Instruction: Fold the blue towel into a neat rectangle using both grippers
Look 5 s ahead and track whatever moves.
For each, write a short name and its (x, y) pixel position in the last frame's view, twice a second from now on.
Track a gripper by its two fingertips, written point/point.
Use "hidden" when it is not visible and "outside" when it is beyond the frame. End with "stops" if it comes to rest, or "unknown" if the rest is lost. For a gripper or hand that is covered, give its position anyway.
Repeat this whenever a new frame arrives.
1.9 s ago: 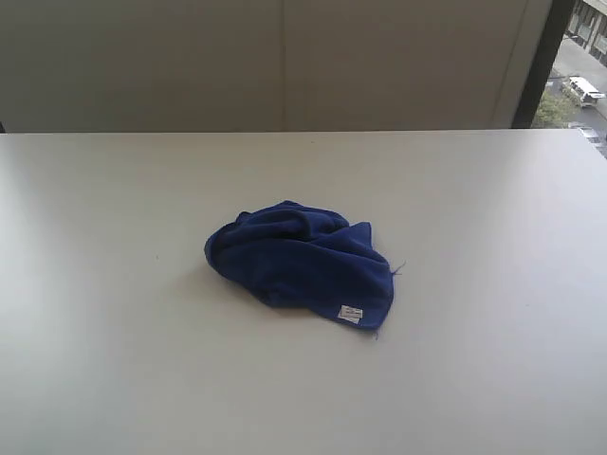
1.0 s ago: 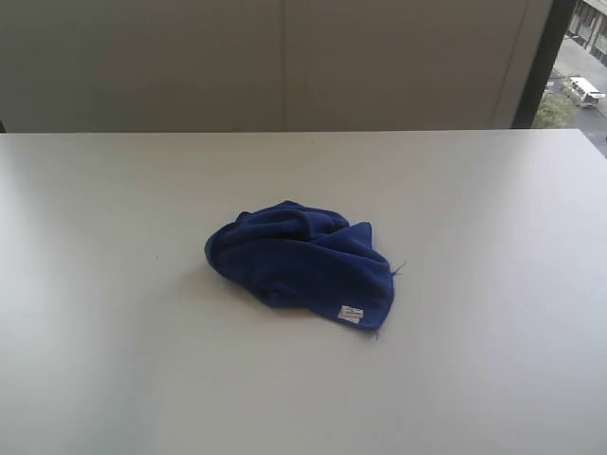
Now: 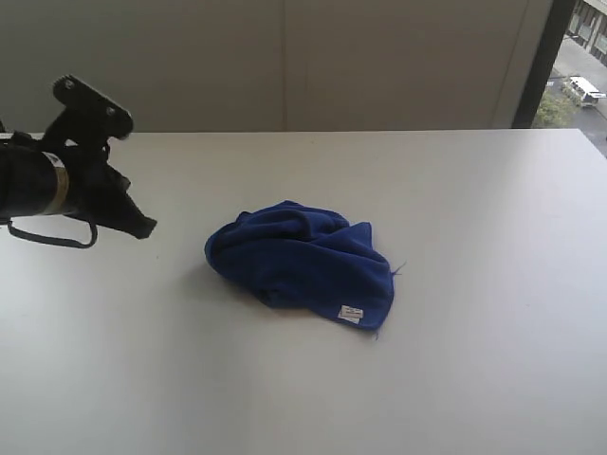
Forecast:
blue towel: (303, 264) (303, 264) (303, 264) (303, 264) (303, 264) (299, 259) (299, 228) (236, 202) (201, 244) (229, 275) (242, 287)
robot's left gripper: (141, 189)/(144, 190) (119, 238)/(122, 241) (378, 303)/(380, 306) (395, 282)/(406, 313) (388, 284)/(398, 315) (393, 287)/(394, 292) (345, 87)/(347, 92) outside/(149, 4) (99, 71)/(103, 77) (235, 146)/(237, 151) (262, 173)/(263, 179)
robot's right gripper: outside outside outside outside outside outside outside outside outside outside (344, 325)/(361, 304)

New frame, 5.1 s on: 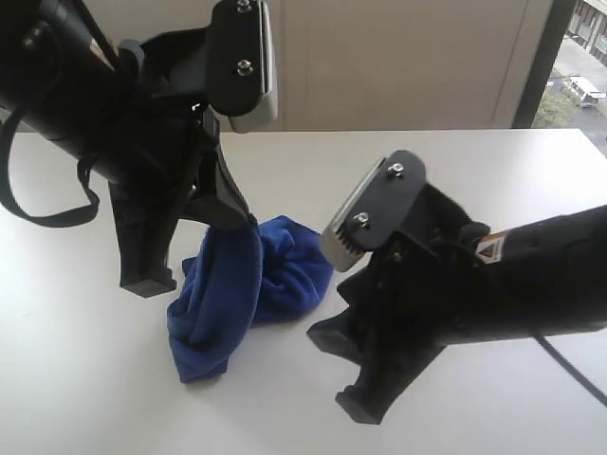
blue towel: (244, 289) (244, 291) (244, 291) (246, 284) (307, 279) (406, 275) (506, 271) (526, 274) (526, 275) stops
robot's left gripper: (260, 176)/(262, 182) (258, 181)/(259, 187) (257, 183)/(258, 189) (256, 184)/(257, 190) (189, 113)/(224, 207) (240, 198)/(272, 267) (368, 298)/(394, 355) (388, 308)/(415, 363) (383, 294)/(415, 342) (392, 304)/(423, 347) (412, 246)/(416, 253)
robot's right gripper: (316, 343)/(344, 298) (274, 317)/(315, 248) (222, 293)/(263, 221) (227, 270)/(242, 245) (475, 69)/(477, 68) outside outside outside outside outside outside

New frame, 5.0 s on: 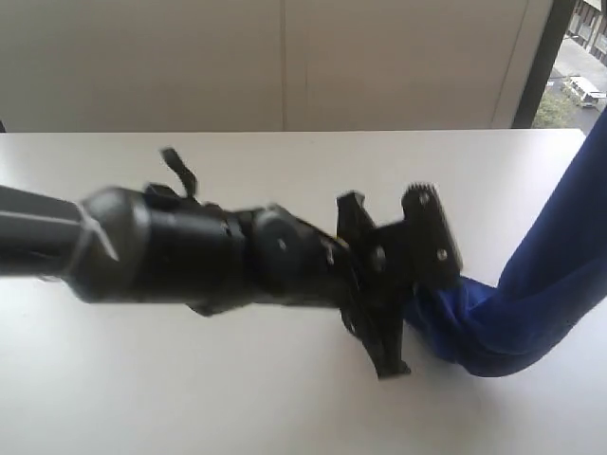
blue towel: (531, 275) (436, 185) (343, 220) (360, 267) (337, 281) (313, 294) (289, 308) (266, 310) (308, 332) (324, 315) (332, 289)
robot's left gripper: (412, 246)/(416, 253) (200, 46)/(208, 51) (5, 105)/(15, 109) (108, 136)/(117, 141) (181, 127)/(188, 131) (153, 180)/(158, 183) (59, 219)/(64, 224) (60, 218)/(66, 222) (22, 241)/(28, 245) (61, 184)/(67, 188) (134, 146)/(139, 150)
robot's right gripper: outside outside outside (596, 97)/(598, 96) (451, 99)/(453, 99) (495, 125)/(496, 125) (511, 175)/(512, 175) (428, 179)/(429, 179) (586, 202)/(588, 202) (575, 196)/(576, 196) (539, 178)/(541, 178)

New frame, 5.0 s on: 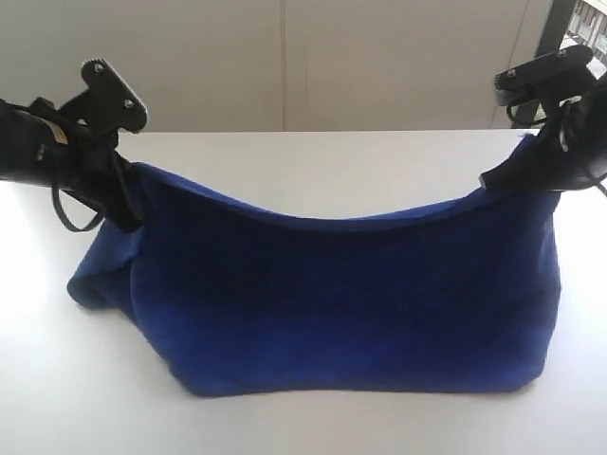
blue towel: (332, 289) (337, 303) (337, 303) (339, 303) (358, 331) (372, 355) (373, 358) (373, 358) (373, 358) (367, 346) (365, 341)
robot's left gripper: (134, 146)/(139, 150) (133, 119)/(170, 152) (143, 132)/(149, 136) (87, 279)/(90, 281) (91, 270)/(94, 272) (190, 283)/(198, 295) (201, 270)/(222, 300) (202, 269)/(220, 297) (208, 278)/(210, 282) (179, 153)/(182, 156) (170, 169)/(173, 173)
robot's right gripper: (539, 178)/(541, 178) (500, 181)/(563, 161) (374, 224)/(381, 222) (309, 337)/(309, 337) (368, 374)/(368, 374) (380, 423)/(380, 423) (369, 410)/(369, 410) (370, 413)/(370, 413) (368, 411)/(369, 411) (353, 306)/(381, 276) (478, 212)/(512, 197)

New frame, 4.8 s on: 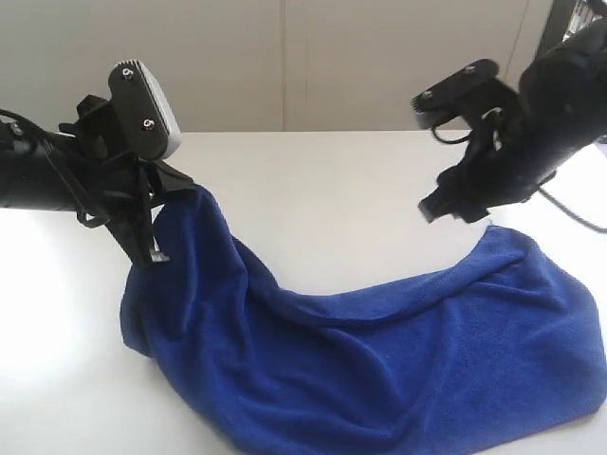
blue towel: (365, 341) (365, 341) (365, 341) (359, 309) (345, 230) (326, 192) (287, 324) (318, 307) (362, 278) (359, 348) (322, 387)
robot's left gripper: (172, 161)/(175, 165) (175, 174)/(177, 178) (179, 179)/(182, 183) (182, 182)/(185, 186) (116, 87)/(120, 91) outside outside outside (164, 102)/(168, 104) (17, 190)/(21, 193) outside
robot's right gripper: (453, 212)/(497, 188) (481, 222)/(511, 212) (488, 231)/(501, 227) (493, 237)/(494, 237) (529, 149)/(530, 149) outside outside outside outside outside outside

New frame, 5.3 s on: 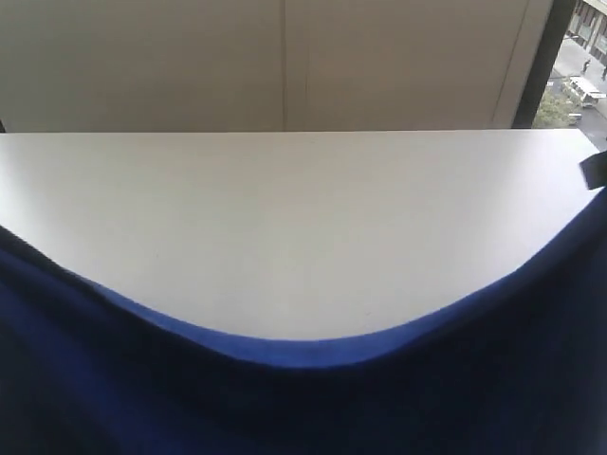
blue towel: (313, 384) (303, 360) (284, 346) (283, 346) (283, 346) (280, 346) (253, 342) (242, 341) (237, 341) stops
robot's left gripper: outside (73, 185)/(77, 186) (41, 192)/(46, 194) (7, 172)/(68, 191) (209, 262)/(211, 265) (219, 339)/(221, 341) (219, 346)/(220, 349) stops
robot's right gripper: outside (516, 198)/(517, 198) (506, 200)/(508, 200) (486, 186)/(550, 179) (520, 327)/(592, 332) (511, 363)/(548, 368) (478, 323)/(480, 323) (381, 275)/(435, 280) (349, 266)/(403, 272) (322, 290)/(376, 279) (400, 320)/(457, 308)

